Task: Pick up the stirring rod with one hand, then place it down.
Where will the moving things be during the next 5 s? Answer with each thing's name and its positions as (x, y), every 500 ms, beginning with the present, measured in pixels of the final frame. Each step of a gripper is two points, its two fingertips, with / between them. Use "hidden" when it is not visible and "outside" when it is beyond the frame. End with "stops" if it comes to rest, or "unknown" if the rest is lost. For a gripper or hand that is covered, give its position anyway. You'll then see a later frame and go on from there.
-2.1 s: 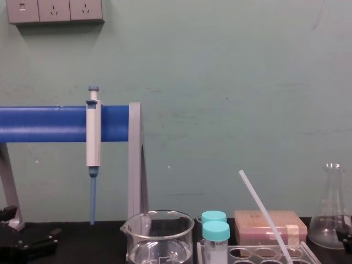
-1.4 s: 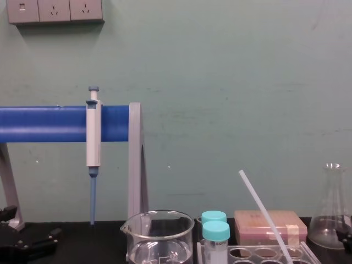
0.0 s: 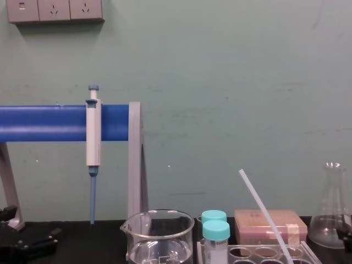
translucent white stirring rod: (273, 229) (273, 229) (273, 229) (273, 229) (273, 229) (273, 229) (273, 229) (273, 229) (273, 229) (276, 229) (276, 220)
right gripper: (338, 233)/(351, 211) (318, 211)/(351, 187) (290, 196)/(323, 169) (269, 189)/(298, 167) (249, 195)/(272, 174) (239, 201)/(262, 182) (237, 202)/(258, 185) (240, 200)/(255, 187) (246, 196)/(253, 190) (249, 195)/(254, 191) (250, 185)/(255, 181)

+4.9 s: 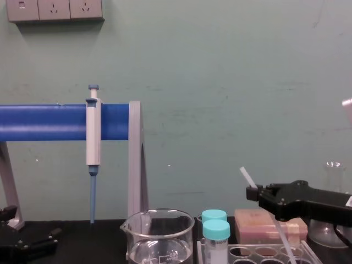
translucent white stirring rod: (276, 228) (277, 190) (287, 138) (299, 142) (311, 145) (323, 148) stops
right gripper: (249, 193)/(254, 189) (254, 153)/(259, 150) (267, 99)/(274, 96) (279, 101)/(288, 98) (292, 103)/(302, 100) (305, 104)/(316, 101) stops

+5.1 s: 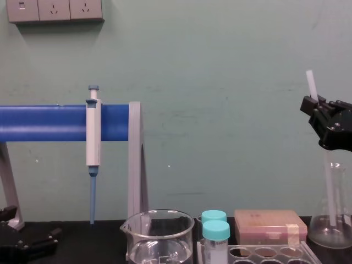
translucent white stirring rod: (323, 148) (323, 148) (323, 148) (320, 149) (317, 151) (314, 152) (299, 163) (288, 168) (279, 177) (273, 187) (270, 197)
right gripper: (304, 104)/(315, 101) (304, 104)/(315, 101) (304, 104)/(315, 101) (301, 106)/(311, 102) (298, 108)/(308, 104) (295, 109)/(305, 106) (280, 122)/(289, 119) (267, 128)/(277, 125) (259, 137)/(269, 134) (253, 148)/(261, 144) (249, 159)/(257, 156)

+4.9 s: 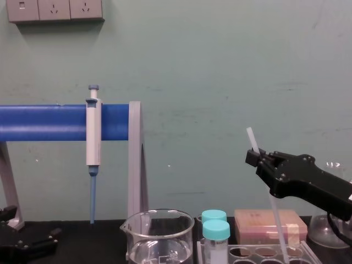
translucent white stirring rod: (269, 195) (270, 206) (275, 215) (276, 217) (272, 222) (271, 229) stops
right gripper: (249, 157)/(257, 153) (249, 169)/(257, 166) (253, 179)/(261, 176) (254, 181)/(261, 178) (247, 182)/(261, 173) (244, 178)/(269, 165) (252, 162)/(284, 149) (285, 162)/(326, 153) (303, 180)/(346, 175) (305, 183)/(349, 179) (305, 183)/(349, 178)

